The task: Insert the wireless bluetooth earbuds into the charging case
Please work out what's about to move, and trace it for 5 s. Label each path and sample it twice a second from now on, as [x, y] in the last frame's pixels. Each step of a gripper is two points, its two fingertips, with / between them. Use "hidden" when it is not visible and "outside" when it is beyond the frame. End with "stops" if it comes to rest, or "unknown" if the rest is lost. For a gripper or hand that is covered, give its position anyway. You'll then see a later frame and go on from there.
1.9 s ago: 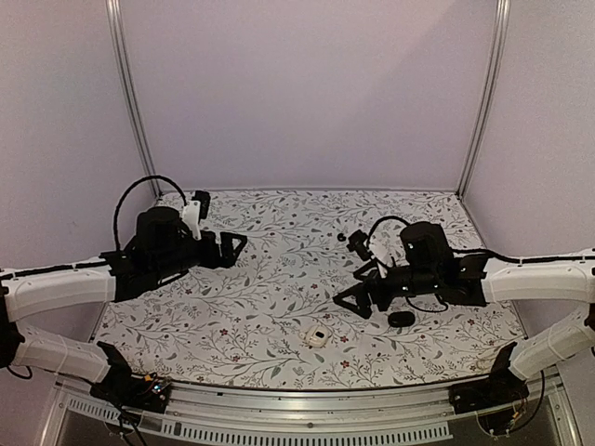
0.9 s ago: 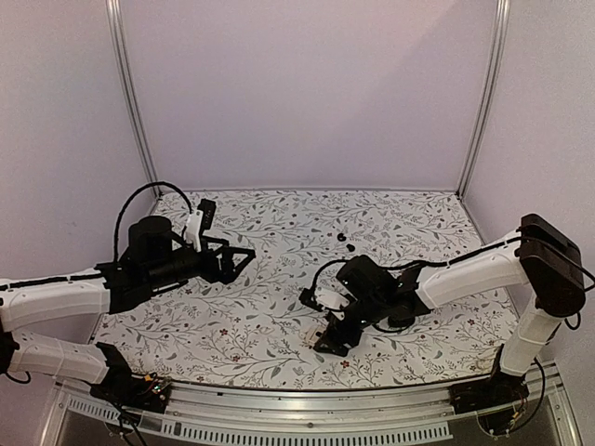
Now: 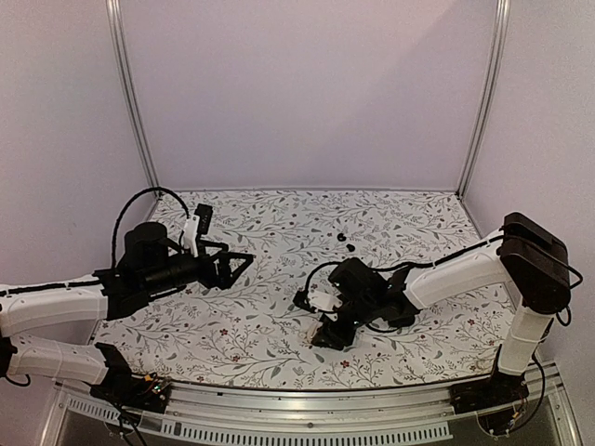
white charging case: [318, 334] [325, 318] [325, 285] [324, 281] [325, 285] [325, 285] [314, 282] [311, 299] [314, 302] stops
robot's left gripper: [228, 248]/[252, 259] [227, 249]/[252, 257] [279, 267]/[291, 276] [311, 281]/[317, 286] [318, 283]/[321, 285] [320, 283]/[323, 285] [308, 277]/[309, 284] [310, 304]/[309, 313] [310, 304]/[310, 313] [311, 303]/[310, 312] [309, 286]/[310, 306]
robot's right gripper: [314, 344]/[321, 324] [320, 330]/[328, 312] [318, 285]/[329, 264] [316, 294]/[326, 271] [316, 293]/[327, 270] [317, 296]/[330, 269] [322, 296]/[339, 257] [318, 300]/[323, 270] [318, 316]/[319, 294] [319, 310]/[320, 303] [320, 311]/[320, 303]

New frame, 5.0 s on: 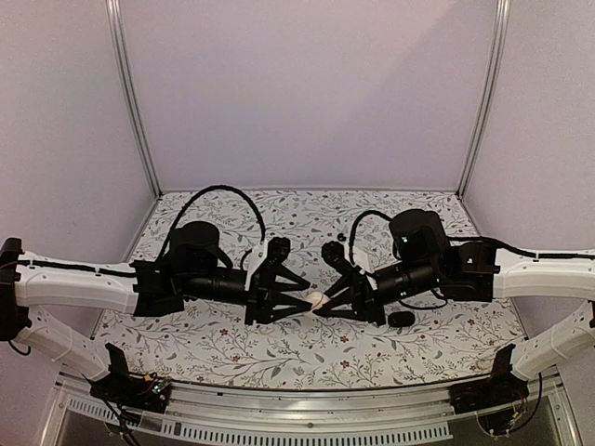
white charging case: [316, 301] [314, 307] [315, 302] [317, 297] [322, 292] [331, 287] [338, 287] [344, 288] stops
robot's left gripper: [309, 286]/[310, 306] [299, 273]/[303, 292] [305, 284]/[307, 306] [306, 281]/[311, 301] [291, 258]/[299, 276] [253, 270]/[265, 277] [259, 300]/[270, 306] [286, 321]/[298, 332] [295, 319]/[307, 333] [293, 326]/[304, 341] [288, 318]/[296, 328]
robot's right gripper: [319, 311]/[320, 303] [320, 314]/[320, 306] [320, 310]/[321, 302] [321, 306]/[322, 299] [323, 311]/[324, 304] [338, 297]/[339, 290] [344, 302]/[345, 296] [350, 300]/[351, 293] stops

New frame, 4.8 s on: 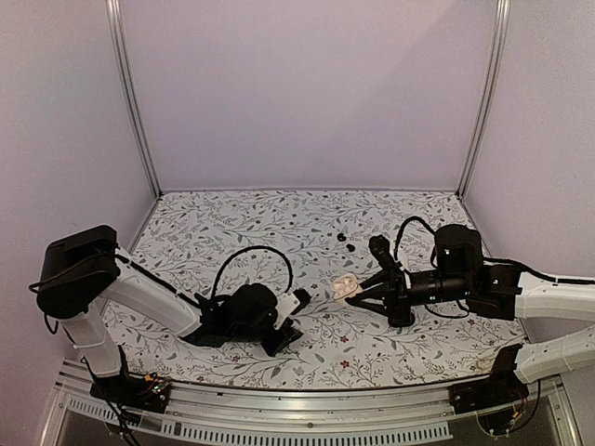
robot's left gripper: [291, 323]/[300, 334] [287, 325]/[293, 340] [288, 301]/[294, 312] [294, 314]/[303, 323] [287, 319]/[295, 327] [298, 314]/[304, 322] [300, 307]/[310, 316] [304, 316]/[316, 323] [304, 323]/[314, 329] [313, 327]/[321, 333] [317, 328]/[324, 335]

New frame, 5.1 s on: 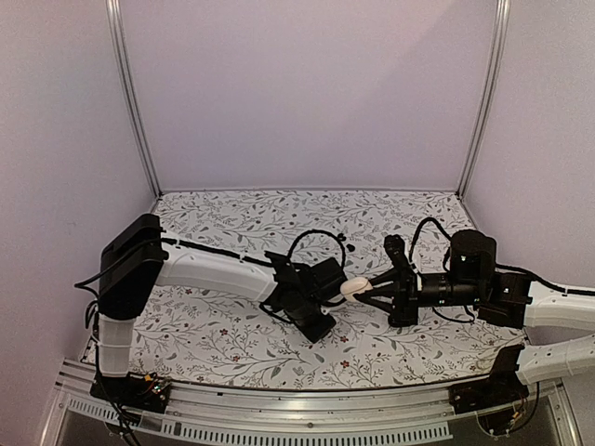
white charging case: [356, 289] [357, 288] [354, 289] [342, 297] [341, 305] [339, 307] [339, 307] [339, 303] stops
robot's left gripper: [316, 327]/[322, 334] [302, 325]/[308, 333] [277, 264]/[297, 290] [322, 268]/[335, 307] [324, 272]/[337, 305] [305, 257]/[320, 287] [321, 275]/[329, 309] [330, 279]/[338, 311] [327, 278]/[336, 308] [321, 273]/[329, 302] [307, 262]/[321, 297]
robot's right gripper: [360, 294]/[362, 287] [360, 294]/[362, 288] [359, 297]/[360, 291] [346, 305]/[347, 298] [344, 314]/[344, 307] stops

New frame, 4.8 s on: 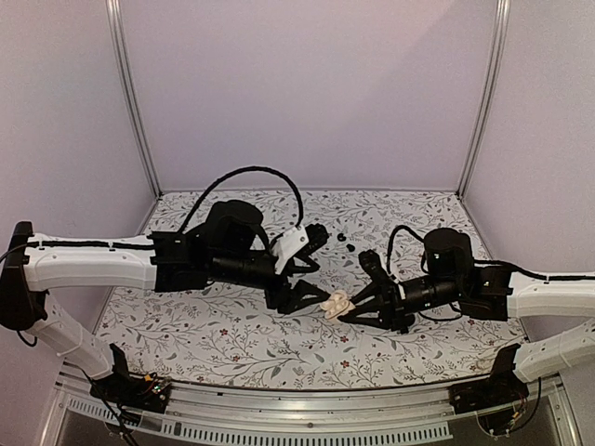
white charging case: [337, 306] [345, 294] [365, 280] [378, 274] [382, 274] [382, 274] [380, 271] [376, 265] [371, 259] [364, 253] [355, 247]
white earbud: [303, 326] [303, 326] [303, 326] [303, 326] hidden hidden hidden hidden hidden [309, 218] [339, 228]
robot's left gripper: [317, 268]/[327, 295] [272, 233]/[295, 267] [297, 275]/[312, 301] [305, 311]/[312, 327] [307, 321]/[311, 333] [305, 324]/[308, 334] [304, 326]/[306, 332] [301, 314]/[303, 319] [288, 237]/[291, 241] [313, 218]/[315, 223] [338, 229]/[341, 233]
robot's right gripper: [344, 318]/[343, 311] [352, 306]/[352, 299] [373, 290]/[374, 284] [386, 284]/[387, 278] [387, 286]/[387, 280] [387, 286]/[388, 280] [386, 286]/[387, 280] [385, 285]/[386, 279] [378, 275]/[379, 267] [368, 265]/[370, 256] [355, 260]/[358, 252]

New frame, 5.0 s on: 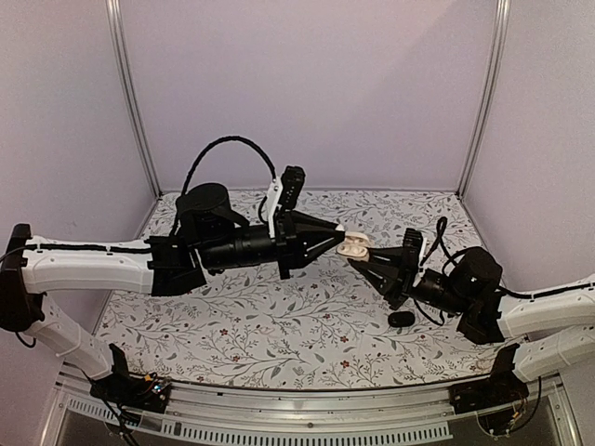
white charging case: [354, 246] [352, 242] [351, 241] [352, 237] [352, 234] [354, 231] [356, 229] [357, 229] [358, 229] [363, 222] [382, 224]
white earbud: [340, 229] [349, 232] [354, 232] [355, 230] [357, 227] [359, 223] [360, 219] [358, 220] [356, 221] [359, 220] [379, 225]
robot's left gripper: [340, 230]/[342, 234] [350, 236]/[353, 240] [353, 234]/[355, 238] [356, 231]/[358, 236] [355, 228]/[358, 233] [358, 223]/[360, 228] [359, 222]/[362, 225] [361, 221]/[365, 224] [356, 222]/[364, 227] [346, 217]/[358, 226] [276, 232]/[294, 246]
robot's right gripper: [354, 260]/[357, 252] [348, 254]/[352, 246] [347, 254]/[350, 246] [345, 252]/[349, 244] [348, 248]/[352, 240] [351, 243]/[355, 235] [351, 241]/[355, 234] [353, 239]/[358, 232] [353, 242]/[358, 235] [356, 238]/[362, 231] [386, 234]/[392, 229]

